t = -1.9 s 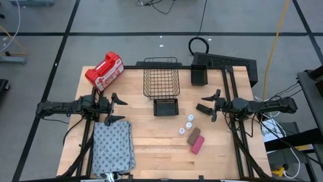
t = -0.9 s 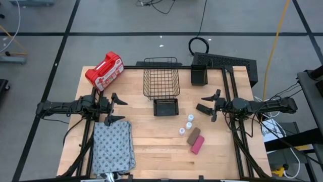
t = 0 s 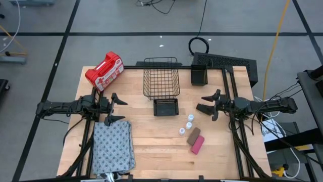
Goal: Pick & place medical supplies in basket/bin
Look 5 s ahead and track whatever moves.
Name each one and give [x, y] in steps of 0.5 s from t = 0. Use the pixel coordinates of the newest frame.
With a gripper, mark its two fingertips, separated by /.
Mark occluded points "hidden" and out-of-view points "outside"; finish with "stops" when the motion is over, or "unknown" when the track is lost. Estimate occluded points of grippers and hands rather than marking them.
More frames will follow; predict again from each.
black rectangular bandage roll: [204, 109] [204, 109] [204, 109] [204, 109] [203, 109] [201, 108] [198, 98] [196, 86] [197, 71] [198, 61] hidden
robot's right gripper: [200, 105]/[201, 99] [203, 98]/[204, 92] [199, 102]/[204, 94] [200, 111]/[204, 104] [203, 112]/[206, 107] [200, 111]/[202, 107] [193, 106]/[195, 102] [192, 85]/[195, 81] [196, 69]/[199, 68] [197, 64]/[201, 63] [193, 72]/[197, 72]

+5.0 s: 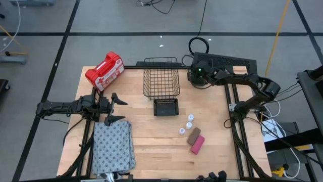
robot's right gripper: [193, 72]/[197, 72] [193, 75]/[196, 74] [191, 74]/[197, 73] [191, 74]/[197, 72] [191, 72]/[198, 70] [193, 73]/[199, 70] [196, 73]/[202, 70] [200, 73]/[204, 68] [204, 69]/[209, 65] [192, 80]/[197, 75] [186, 113]/[187, 105]

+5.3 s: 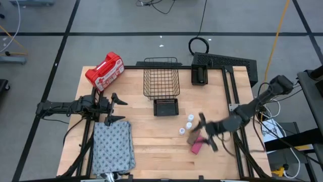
pink bandage roll: [197, 145] [197, 145] [197, 145] [195, 147] [193, 150] [192, 151] [192, 151] [193, 151] [195, 152] [191, 132] [186, 106]
robot's right gripper: [193, 142]/[190, 134] [193, 154]/[190, 145] [202, 147]/[199, 139] [206, 143]/[204, 136] [206, 162]/[204, 155] [199, 168]/[195, 162] [192, 153]/[191, 144] [196, 155]/[195, 147] [198, 156]/[197, 151] [195, 141]/[195, 137] [184, 111]/[186, 108]

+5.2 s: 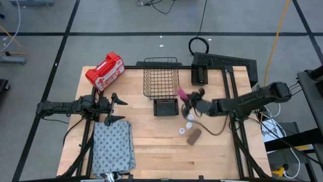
pink bandage roll: [184, 96] [194, 67] [202, 47] [201, 51] [201, 66] [197, 70] [196, 71] [197, 71] [196, 72] [195, 74] hidden
red first aid kit: [104, 71] [107, 72] [114, 78] [124, 88] stops
robot's right gripper: [181, 96]/[183, 94] [189, 69]/[191, 68] [206, 43]/[210, 42] [198, 55]/[201, 54] [198, 69]/[200, 69] [194, 73]/[196, 73] [194, 74]/[196, 74] [194, 74]/[196, 73] [193, 73]/[198, 72] [193, 73]/[199, 72] [192, 70]/[197, 70]

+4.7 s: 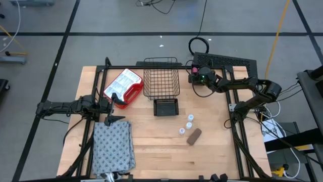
brown bandage roll: [194, 136] [194, 136] [194, 136] [194, 136] [194, 136] [194, 136] [194, 136] [195, 137] [197, 142] [198, 148] [201, 149]
robot's right gripper: [193, 72]/[198, 71] [190, 69]/[195, 68] [178, 83]/[179, 79] [175, 102]/[174, 98] [179, 124]/[175, 119] [196, 156]/[189, 150] [190, 155]/[186, 145] [197, 136]/[194, 128] [204, 147]/[201, 140] [197, 149]/[194, 142] [197, 153]/[195, 146]

